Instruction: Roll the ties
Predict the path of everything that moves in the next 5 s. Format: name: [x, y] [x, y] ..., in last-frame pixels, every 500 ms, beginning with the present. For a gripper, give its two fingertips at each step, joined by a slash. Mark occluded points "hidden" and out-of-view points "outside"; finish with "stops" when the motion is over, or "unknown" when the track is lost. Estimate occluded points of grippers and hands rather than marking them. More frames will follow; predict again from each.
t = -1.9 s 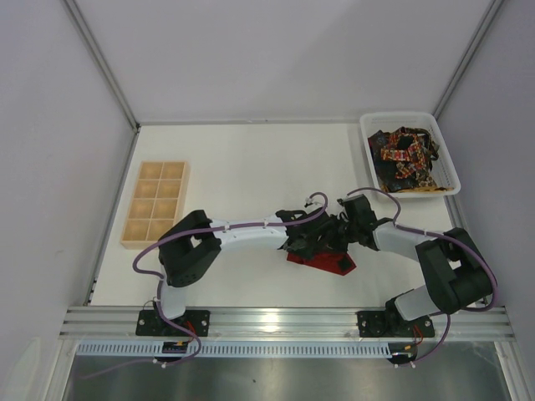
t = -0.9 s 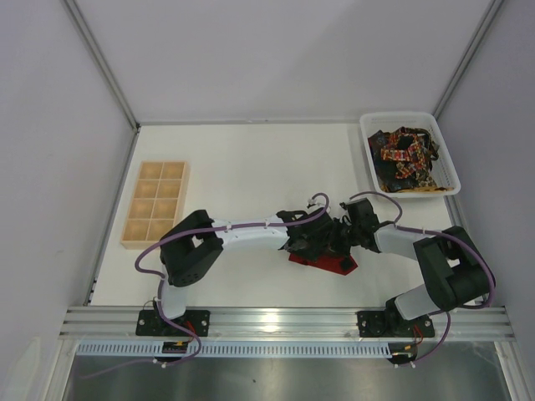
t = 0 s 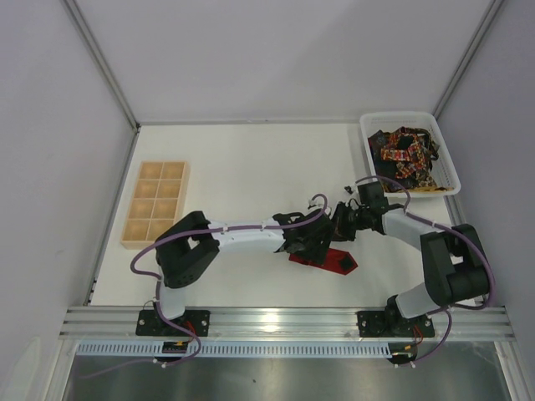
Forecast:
robot's left gripper: [301, 253]/[321, 260] [301, 253]/[322, 261] [302, 253]/[323, 262] [303, 252]/[325, 262] [302, 253]/[325, 264] [304, 253]/[326, 264] [304, 253]/[326, 264] [300, 251]/[322, 262] [285, 239]/[297, 243] [293, 252]/[303, 255] [297, 253]/[304, 254]
robot's right gripper: [319, 238]/[319, 238] [314, 240]/[314, 240] [312, 242]/[313, 243] [310, 242]/[311, 243] [307, 244]/[308, 245] [305, 255]/[306, 255] [308, 255]/[309, 255] stops

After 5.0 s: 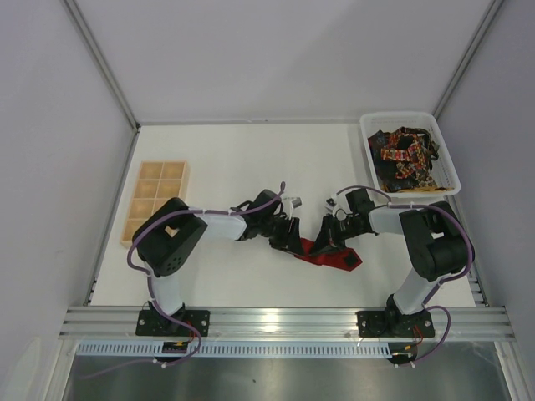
red tie: [328, 255] [330, 254] [330, 254] [329, 255] [325, 258] [318, 262] [317, 266] stops
robot's left gripper: [298, 253]/[304, 254] [301, 255]/[303, 255] [301, 255]/[301, 255] [300, 256]/[300, 256] [296, 257]/[296, 257] [289, 260]/[289, 260] [285, 263]/[285, 263] stops
robot's right gripper: [309, 253]/[310, 253] [310, 252]/[310, 253] [311, 250]/[312, 251] [321, 233]/[323, 234] [325, 240]/[328, 241] [314, 237]/[332, 241] [293, 258]/[313, 243] [293, 274]/[311, 253] stops

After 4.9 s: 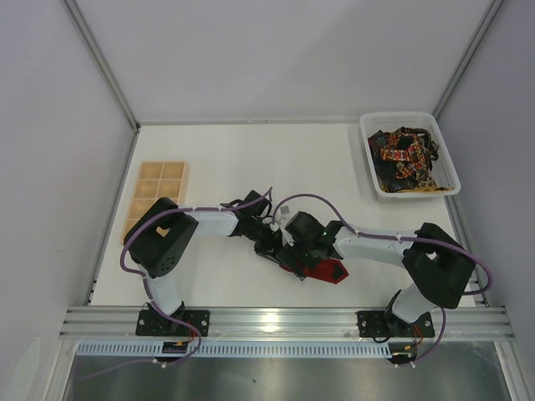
red tie: [314, 267] [313, 266] [313, 265] [313, 265] [313, 265] [311, 259] [308, 251] stops
robot's left gripper: [285, 263]/[285, 263] [285, 263]/[285, 263] [285, 263]/[285, 263] [285, 263]/[285, 263] [285, 263]/[285, 263] [283, 259]/[283, 259] [282, 253]/[282, 253] [281, 252]/[281, 252] [281, 250]/[281, 250] stops
robot's right gripper: [297, 274]/[313, 254] [298, 270]/[310, 255] [297, 270]/[314, 249] [299, 270]/[314, 251] [299, 268]/[312, 254] [299, 252]/[319, 240] [296, 257]/[300, 256] [306, 249]/[306, 249] [316, 253]/[316, 253] [316, 244]/[316, 244] [320, 249]/[320, 249]

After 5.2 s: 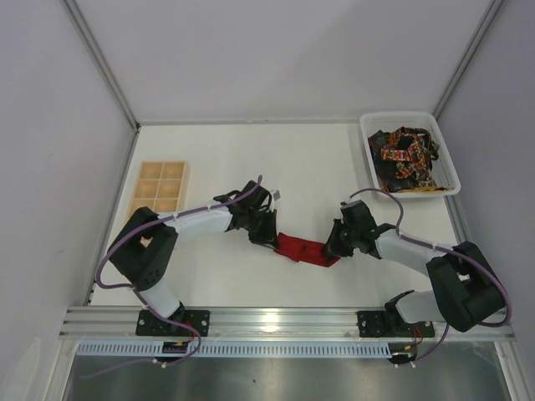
red tie: [307, 251] [305, 250] [304, 242] [305, 240] [306, 237] [306, 235] stops
robot's left gripper: [278, 247]/[278, 247] [278, 246]/[278, 246] [279, 243]/[279, 243] [281, 241]/[281, 241] [288, 238]/[288, 238] [293, 235]/[293, 235] [300, 232]/[300, 232] [305, 232]/[305, 232] [307, 231]/[307, 231] [310, 231]/[310, 231] [313, 229]/[313, 229]
robot's right gripper: [323, 251]/[323, 251] [320, 251]/[320, 251] [311, 238]/[314, 238] [299, 238]/[299, 238] [298, 236]/[298, 236] [301, 233]/[301, 233] [303, 233]/[303, 233] [305, 231]/[305, 231] [313, 228]/[313, 228] [314, 232]/[314, 232] [314, 234]/[314, 234]

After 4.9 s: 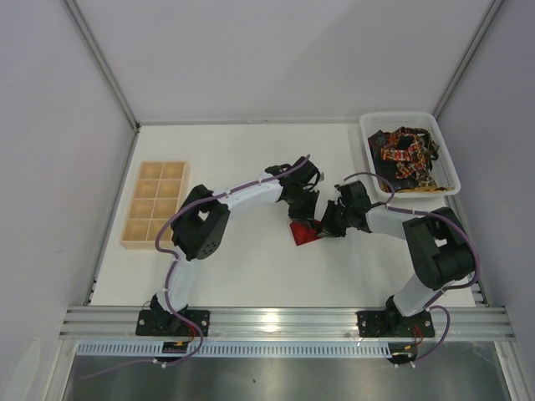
robot's left gripper: [313, 229]/[313, 229] [313, 230]/[313, 230] [310, 233]/[314, 234] [310, 234]/[315, 235] [309, 234]/[317, 235] [309, 234]/[317, 235] [309, 234]/[318, 235] [309, 234]/[320, 235] [309, 224]/[322, 227] [276, 230]/[292, 228] [280, 236]/[297, 230]
robot's right gripper: [314, 234]/[314, 234] [323, 233]/[323, 233] [325, 219]/[325, 219] [317, 218]/[317, 218] [316, 217]/[316, 217] [314, 222]/[314, 222] stops

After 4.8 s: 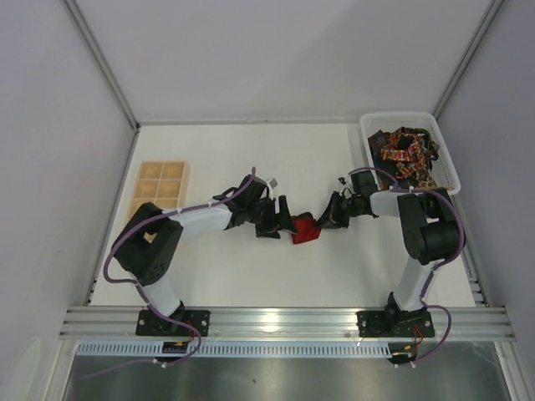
robot's left gripper: [280, 236]/[297, 231] [284, 235]/[300, 229] [287, 234]/[302, 229] [291, 232]/[306, 228] [292, 228]/[304, 225] stops
robot's right gripper: [316, 226]/[316, 226] [316, 226]/[316, 226] [316, 225]/[316, 225] [316, 225]/[316, 225] [316, 224]/[316, 224] [317, 223]/[318, 224] [314, 204]/[335, 214] [313, 191]/[333, 208] [305, 203]/[323, 223] [307, 210]/[324, 231] [306, 212]/[321, 234]

